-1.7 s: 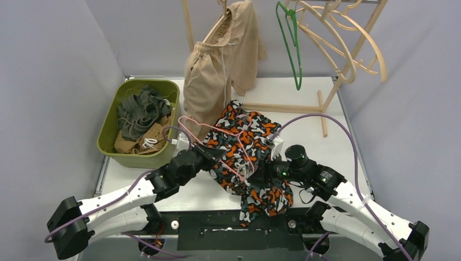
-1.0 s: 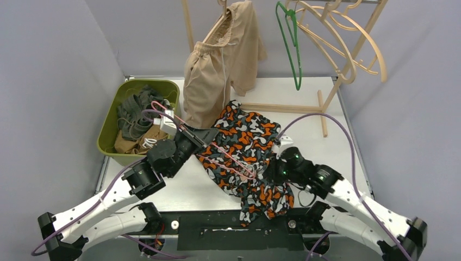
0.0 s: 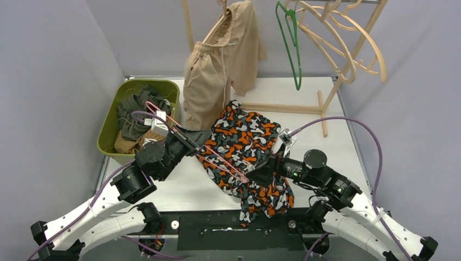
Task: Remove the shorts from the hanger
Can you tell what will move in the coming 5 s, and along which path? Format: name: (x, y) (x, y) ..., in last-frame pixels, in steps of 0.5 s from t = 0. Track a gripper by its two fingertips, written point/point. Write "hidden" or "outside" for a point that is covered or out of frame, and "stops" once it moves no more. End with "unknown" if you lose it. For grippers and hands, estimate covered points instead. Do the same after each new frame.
pink wire hanger: (201, 146) (207, 138) (213, 131) (214, 132) (213, 131) (209, 133) (209, 121) (218, 97) (231, 91) (243, 98) (250, 96)
robot's left gripper: (210, 130)/(210, 130) (212, 131)/(212, 131) (210, 137)/(220, 133) (219, 164)/(229, 164) (221, 164)/(225, 166) (221, 156)/(223, 158) (217, 147)/(217, 147) (210, 112)/(210, 112) (232, 126)/(232, 126) (238, 113)/(238, 113) (244, 114)/(244, 114)
robot's right gripper: (246, 173)/(256, 165) (238, 179)/(240, 177) (243, 175)/(243, 175) (244, 176)/(244, 176) (241, 175)/(241, 175) (238, 178)/(238, 177) (235, 179)/(239, 173) (250, 160)/(263, 151) (261, 150)/(278, 142) (259, 149)/(278, 140) (237, 153)/(257, 145)

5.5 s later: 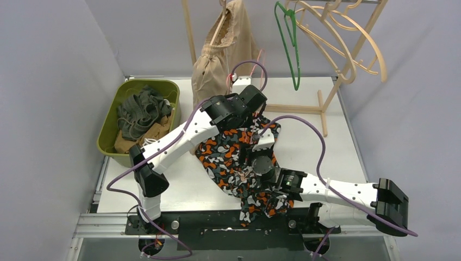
pink wire hanger: (249, 99) (246, 98) (243, 102) (244, 111) (250, 109) (250, 107) (248, 111) (251, 110) (259, 103) (270, 88) (278, 57)
robot's left gripper: (244, 119)/(244, 119) (245, 116)/(245, 116) (246, 118)/(253, 118) (249, 121)/(259, 120) (254, 115)/(269, 115) (248, 110)/(267, 110) (237, 119)/(255, 119) (238, 125)/(254, 123) (240, 121)/(254, 117) (222, 116)/(236, 113) (217, 118)/(232, 114)
robot's right gripper: (242, 143)/(256, 141) (247, 141)/(249, 141) (253, 146)/(253, 146) (256, 151)/(257, 151) (256, 148)/(257, 148) (260, 153)/(261, 153) (257, 152)/(257, 152) (259, 148)/(259, 148) (268, 142)/(269, 142) (280, 128)/(280, 128) (284, 104)/(285, 104)

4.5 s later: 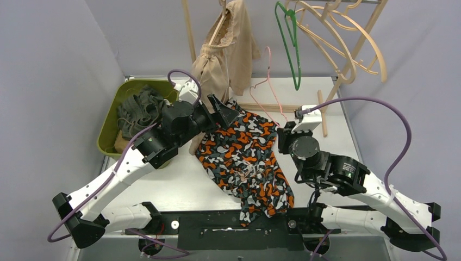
pink wire hanger: (269, 88) (278, 58) (279, 44) (275, 41) (270, 38) (274, 47) (269, 42) stops
orange camouflage shorts: (246, 160) (246, 160) (246, 160) (246, 160) (246, 160) (246, 160) (247, 159) (247, 159) (249, 159) (248, 159) (218, 160)
robot's left gripper: (222, 116)/(237, 112) (217, 118)/(232, 114) (218, 119)/(233, 115) (220, 124)/(234, 121) (221, 134)/(237, 130) (224, 169)/(241, 168) (234, 175)/(251, 181) (240, 164)/(254, 177) (244, 172)/(253, 186) (246, 174)/(247, 174) (215, 154)/(215, 154)
robot's right gripper: (280, 128)/(280, 128) (284, 104)/(284, 104) (288, 71)/(288, 71) (277, 84)/(278, 84) (275, 107)/(297, 107) (264, 165)/(280, 168) (270, 181)/(271, 182) (272, 179)/(274, 181) (272, 178)/(275, 180) (277, 172)/(284, 179) (285, 167)/(292, 176)

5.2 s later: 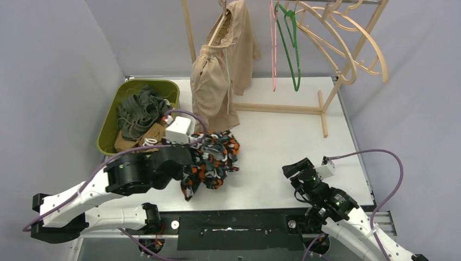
orange camouflage shorts: (205, 160) (175, 138) (149, 113) (142, 108) (150, 121) (150, 122) (147, 121) (143, 125) stops
robot's left gripper: (189, 149)/(189, 149) (148, 125)/(148, 125) (114, 88)/(114, 87) (109, 98)/(109, 98) (137, 128)/(138, 128) (127, 130)/(142, 127) (142, 110)/(157, 106) (155, 132)/(164, 129) (141, 90)/(160, 85) (168, 60)/(182, 61) (189, 49)/(205, 53)

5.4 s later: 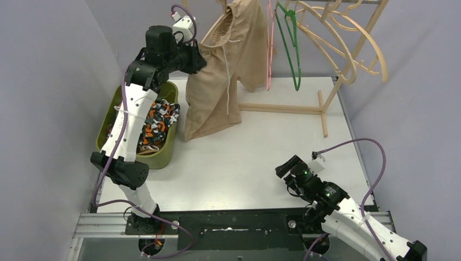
tan shorts: (225, 68) (228, 68) (228, 68) (218, 113) (231, 127) (235, 133) (242, 144) (249, 146) (254, 147) stops
beige wooden hanger: (225, 22) (225, 20) (224, 19) (217, 81) (233, 121) (252, 141) (264, 157) (271, 161) stops
robot's left gripper: (205, 62)/(205, 62) (216, 62)/(217, 62) (207, 58)/(208, 59) (202, 113)/(203, 113) (220, 151)/(221, 151) (236, 169)/(237, 170) (250, 181)/(250, 181) (246, 178)/(259, 190) (259, 182)/(265, 188) (260, 184)/(261, 185) (255, 187)/(256, 187)
robot's right gripper: (278, 169)/(288, 178) (278, 169)/(288, 178) (278, 170)/(288, 179) (275, 164)/(286, 173) (267, 152)/(276, 160) (260, 144)/(268, 150) (257, 153)/(258, 155) (267, 157)/(268, 158) stops

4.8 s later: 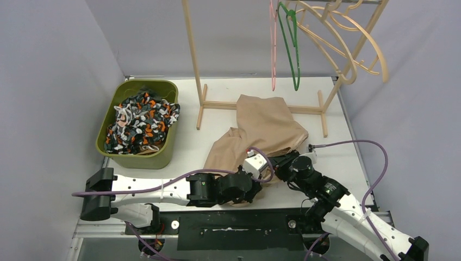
beige wooden hanger: (274, 160) (273, 161) (277, 160) (281, 159) (282, 157) (278, 153) (272, 148) (262, 146) (251, 150) (226, 142) (223, 128)
robot's left gripper: (258, 185)/(259, 185) (250, 190)/(251, 190) (244, 203)/(245, 204) (233, 201)/(240, 206) (248, 182)/(262, 195) (267, 176)/(270, 179) (247, 173)/(247, 173) (244, 174)/(244, 175) (228, 179)/(228, 179) (202, 172)/(202, 172) (206, 157)/(207, 157)
robot's right gripper: (268, 159)/(268, 160) (267, 159)/(268, 160) (279, 154)/(279, 155) (278, 150)/(279, 151) (279, 150)/(279, 152) (278, 151)/(278, 153) (286, 139)/(293, 149) (280, 144)/(293, 152) (302, 147)/(302, 147) (296, 158)/(297, 159) (285, 154)/(295, 164)

